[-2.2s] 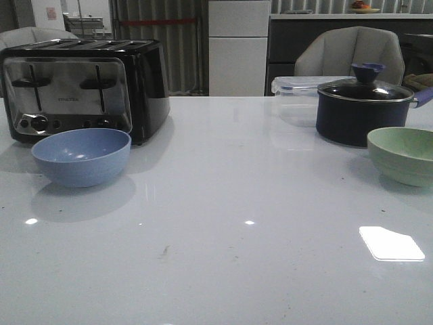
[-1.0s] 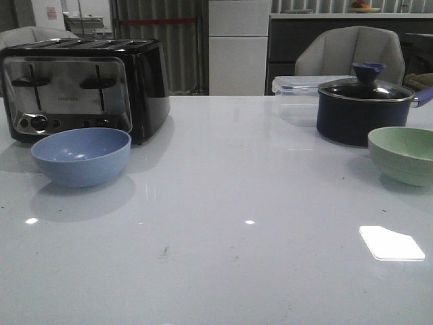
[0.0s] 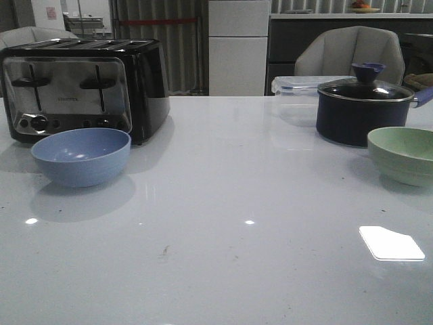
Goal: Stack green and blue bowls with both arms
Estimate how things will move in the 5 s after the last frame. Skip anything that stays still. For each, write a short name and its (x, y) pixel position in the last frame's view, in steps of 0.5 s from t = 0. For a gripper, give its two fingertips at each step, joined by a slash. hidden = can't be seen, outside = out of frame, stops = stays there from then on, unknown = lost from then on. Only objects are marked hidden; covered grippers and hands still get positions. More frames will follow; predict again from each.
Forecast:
green bowl: (411, 156) (411, 156) (411, 156) (411, 156) (411, 156) (411, 156) (410, 154) (377, 152) (303, 154) (240, 160) (225, 184)
robot's right gripper: outside outside outside outside outside outside outside outside (342, 82)/(355, 81) (264, 170)/(277, 168) (238, 200)/(251, 198)

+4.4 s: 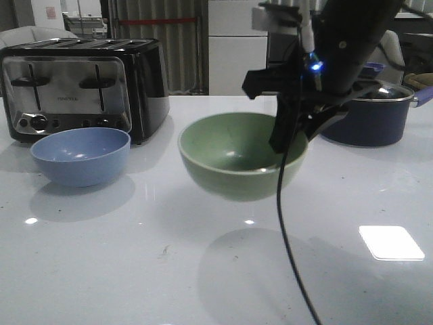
green bowl: (243, 156) (228, 179) (213, 202) (207, 212) stops
blue bowl: (81, 157) (81, 157) (81, 157) (81, 157) (81, 157) (81, 157) (81, 157) (81, 157) (81, 157) (80, 155) (78, 149)
robot's left gripper: outside outside outside outside outside outside outside outside/(38, 113) (33, 132)/(68, 138) (47, 162)/(72, 167) (53, 154)/(62, 155)
robot's right gripper: (275, 154)/(288, 153) (236, 198)/(249, 196) (231, 200)/(259, 194) (235, 73)/(267, 68) (358, 78)/(390, 68) outside outside outside outside stops

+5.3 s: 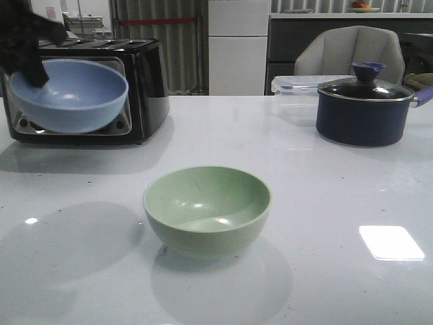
blue bowl: (69, 95) (103, 53) (177, 109) (204, 161) (204, 187) (203, 192) stops
robot's left gripper: (34, 90)/(43, 91) (72, 55)/(80, 54) (151, 104)/(158, 104) (172, 156)/(180, 156) (172, 177)/(181, 179) (161, 177)/(190, 182) (121, 32)/(153, 28) outside outside outside outside

